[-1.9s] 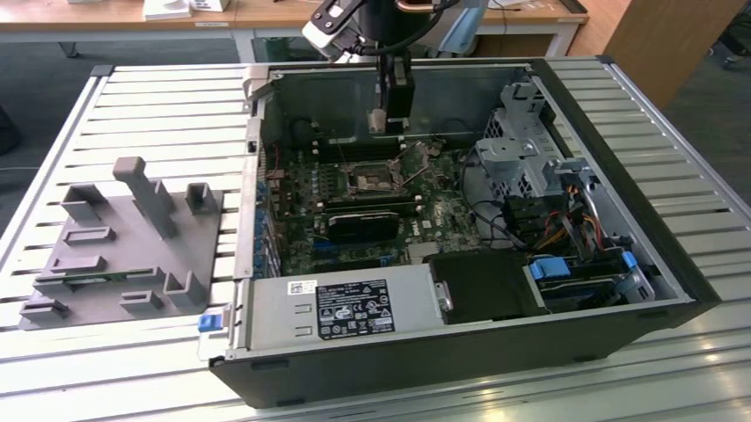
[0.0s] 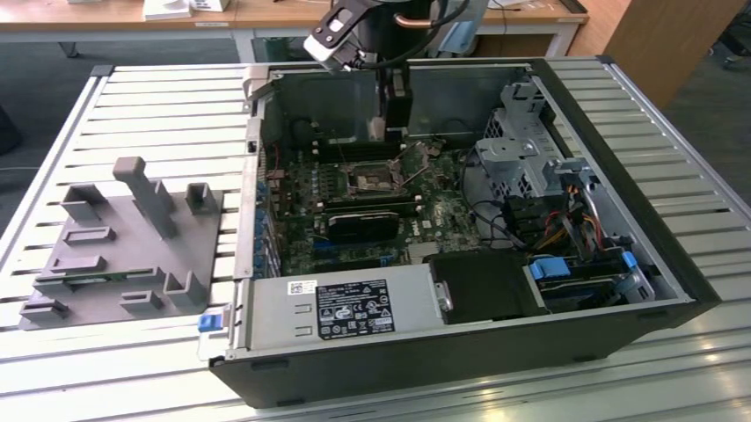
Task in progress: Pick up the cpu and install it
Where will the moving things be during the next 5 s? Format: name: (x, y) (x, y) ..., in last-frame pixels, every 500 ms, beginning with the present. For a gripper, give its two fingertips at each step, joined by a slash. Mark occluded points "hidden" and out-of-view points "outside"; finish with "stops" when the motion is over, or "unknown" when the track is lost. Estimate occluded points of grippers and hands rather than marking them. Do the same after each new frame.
silver square CPU: (384, 134) (384, 137) (384, 140) (384, 143) (383, 147) (383, 148) (382, 150) (381, 151) (380, 154) stops
gripper: (393, 154)/(389, 132) (393, 157)/(388, 135) (393, 160)/(388, 138) (393, 162)/(388, 140) (392, 164)/(387, 142) (392, 166)/(387, 144) (391, 168)/(386, 146) (391, 169)/(386, 148) (390, 172)/(385, 150) stops

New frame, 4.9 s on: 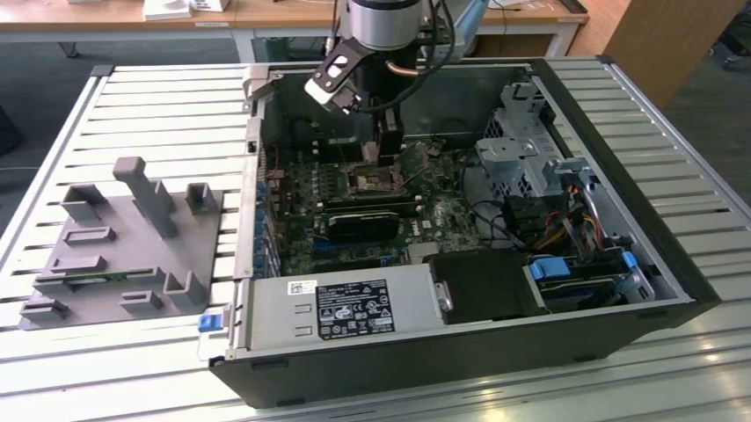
silver square CPU: (378, 157) (376, 160) (375, 163) (375, 166) (375, 168) (375, 171) (374, 173) stops
gripper: (386, 176)/(382, 154) (384, 178)/(380, 157) (383, 181)/(379, 160) (383, 185)/(379, 164) (382, 187)/(378, 166) (381, 189)/(377, 169) (380, 192)/(376, 171) (380, 194)/(375, 173) stops

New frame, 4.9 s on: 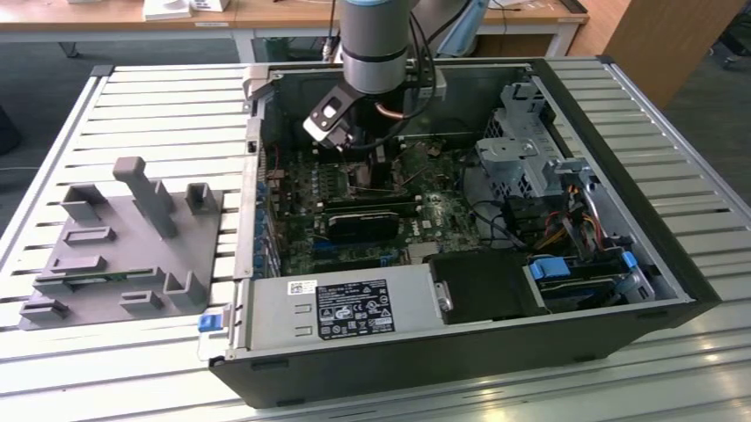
gripper: (378, 198)/(375, 177) (378, 199)/(374, 179) (378, 201)/(374, 180) (378, 201)/(374, 180) (378, 201)/(374, 180) (378, 202)/(374, 178) (379, 199)/(374, 175) (378, 192)/(375, 176) (377, 186)/(376, 178) (377, 180)/(377, 179) (377, 177)/(377, 177)

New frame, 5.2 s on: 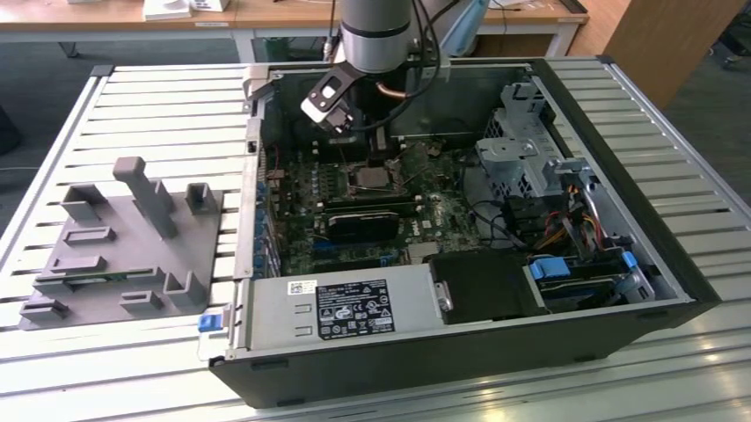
gripper: (377, 176)/(377, 176) (377, 174)/(377, 173) (377, 170)/(377, 169) (377, 164)/(377, 163) (378, 154)/(378, 153) (379, 151)/(378, 150) (379, 154)/(379, 154) (390, 155)/(390, 154) (398, 155)/(398, 154) stops

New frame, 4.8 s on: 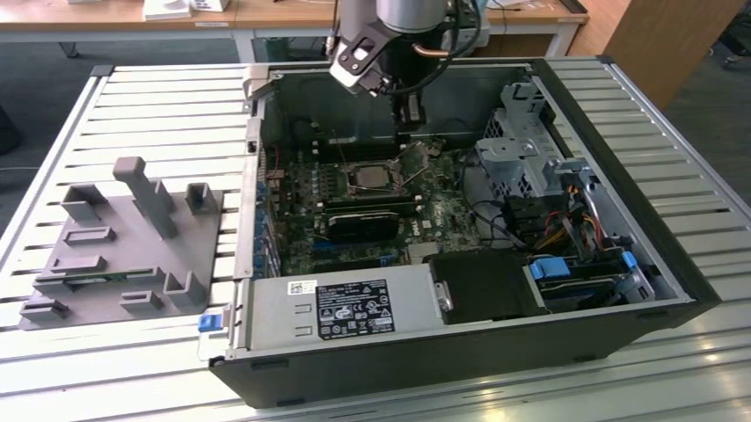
gripper: (402, 154)/(402, 154) (406, 155)/(406, 155) (412, 156)/(412, 156) (418, 157)/(418, 157) (422, 158)/(422, 157) (425, 157)/(425, 157) (427, 156)/(427, 156) (429, 156)/(428, 156) (432, 156)/(432, 155) stops

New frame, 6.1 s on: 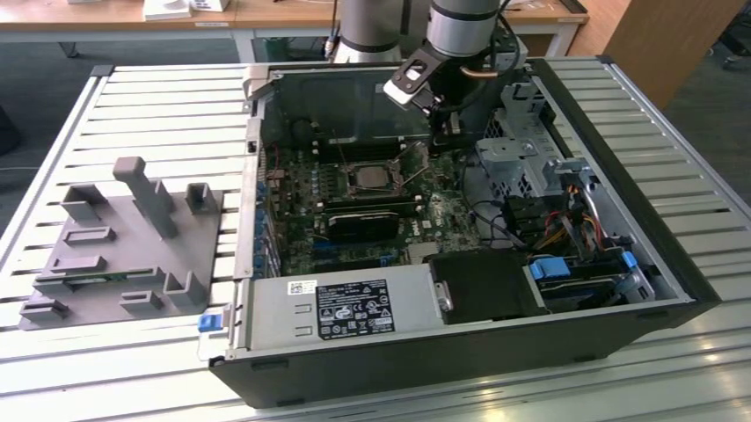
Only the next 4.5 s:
metal CPU socket retention plate: (411, 163) (408, 162) (405, 161) (401, 160) (398, 160) (393, 163) (387, 167) (381, 172) (374, 176) (373, 177)
gripper: (435, 162)/(435, 161) (429, 163)/(429, 162) (425, 163)/(425, 163) (419, 164)/(419, 164) (412, 165)/(412, 165) (408, 166)/(408, 166) (405, 167)/(405, 167) (401, 169)/(401, 168) (395, 170)/(395, 170) (388, 172)/(388, 172)

